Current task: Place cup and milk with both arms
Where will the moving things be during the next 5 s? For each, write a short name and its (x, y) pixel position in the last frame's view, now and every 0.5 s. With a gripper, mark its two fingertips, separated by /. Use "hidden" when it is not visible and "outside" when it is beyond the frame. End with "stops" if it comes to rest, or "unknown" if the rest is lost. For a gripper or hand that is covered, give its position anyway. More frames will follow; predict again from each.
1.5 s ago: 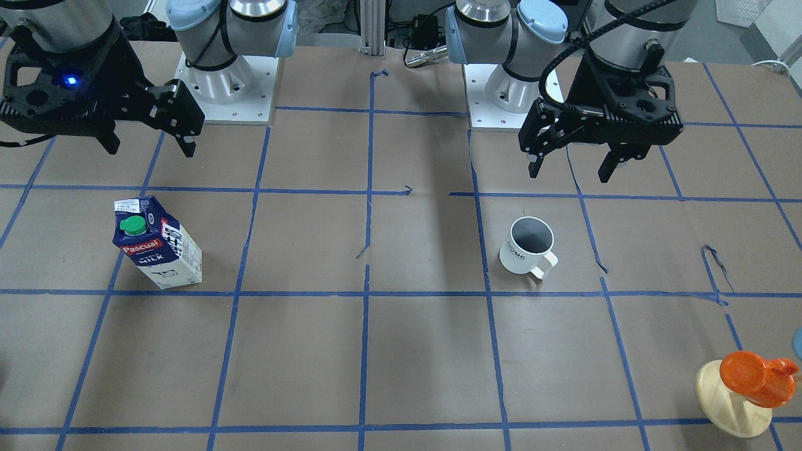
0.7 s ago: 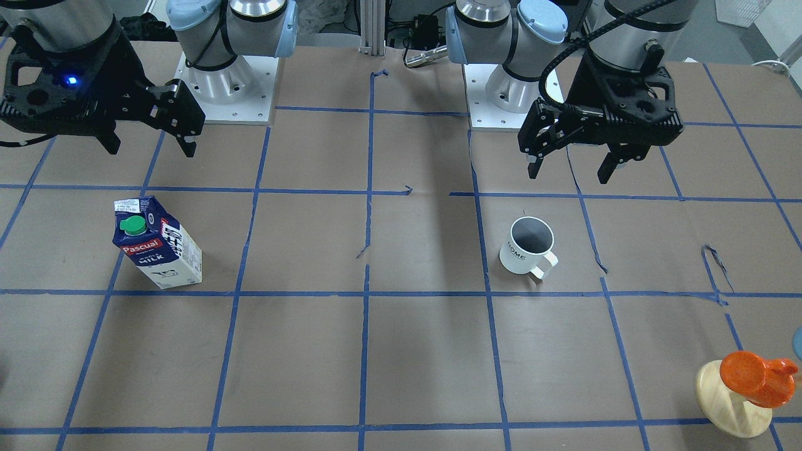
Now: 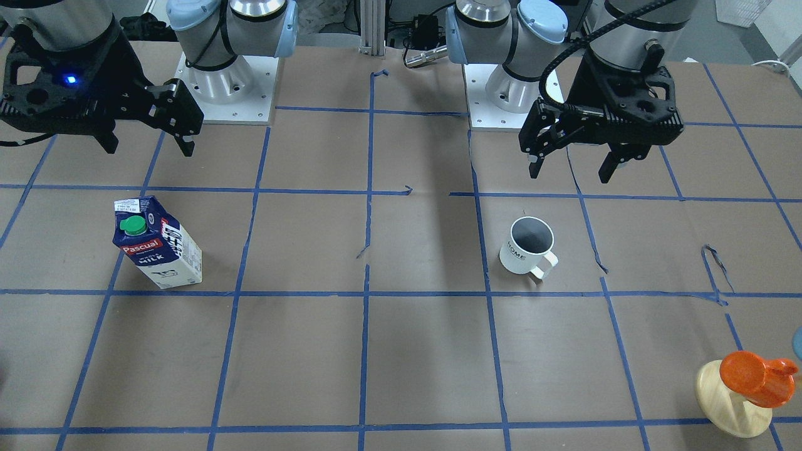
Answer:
white mug: (529, 247) (529, 247) (529, 247) (529, 247) (529, 247) (529, 247) (519, 255) (498, 275) (476, 295) (426, 329) (398, 340)
robot's left gripper: (599, 179)/(535, 175) (597, 178)/(534, 174) (595, 181)/(533, 178) (606, 188)/(544, 183) (619, 234)/(570, 229) (587, 241)/(546, 236) (566, 250)/(537, 248) (531, 258)/(529, 258) (494, 288)/(492, 289) (431, 335)/(428, 336) (392, 348)/(390, 349)

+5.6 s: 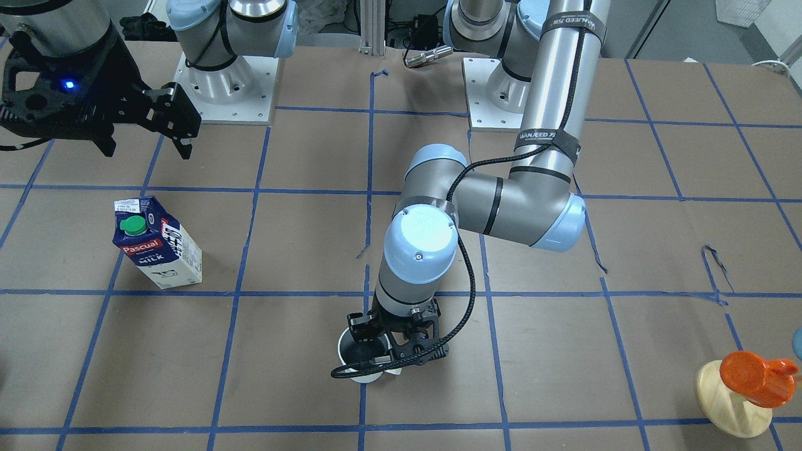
blue and white milk carton: (158, 243) (158, 243) (158, 243) (158, 243) (158, 243) (158, 243) (158, 243) (146, 260) (150, 283) (215, 323) (253, 334)
robot's left gripper: (397, 337)/(377, 341) (492, 318)/(444, 324) (612, 223)/(547, 221) (609, 185)/(544, 182) (595, 182)/(531, 179) (596, 181)/(531, 178) (596, 182)/(531, 179) (596, 185)/(531, 182) stops
robot's right gripper: (185, 153)/(115, 151) (184, 155)/(114, 153) (144, 170)/(73, 174) (119, 209)/(56, 212) (153, 222)/(97, 225) (171, 218)/(119, 225) (160, 220)/(124, 225) (147, 224)/(124, 227) (148, 260)/(123, 261) (223, 299)/(199, 298) (287, 311)/(264, 309)

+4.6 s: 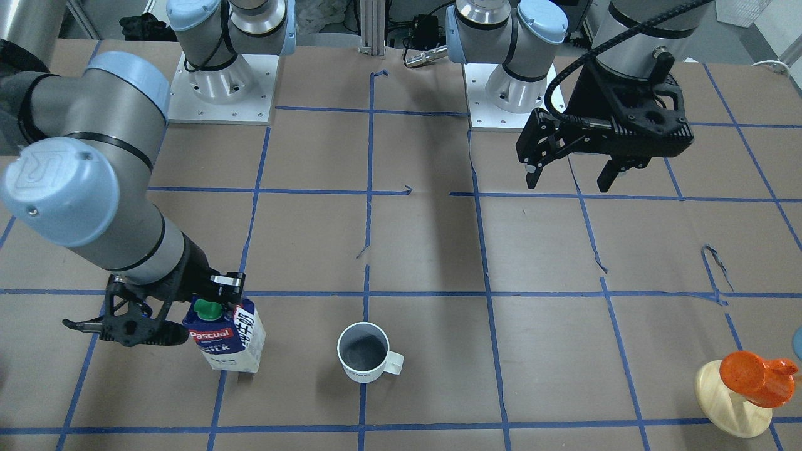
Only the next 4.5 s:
blue and white milk carton: (226, 330) (258, 335) (291, 341) (307, 343) stops
robot's right gripper: (235, 302)/(212, 301) (295, 313)/(273, 311) (309, 318)/(287, 316) (318, 313)/(267, 310) (278, 244)/(214, 241) (217, 152)/(147, 151) (215, 142)/(144, 140) stops

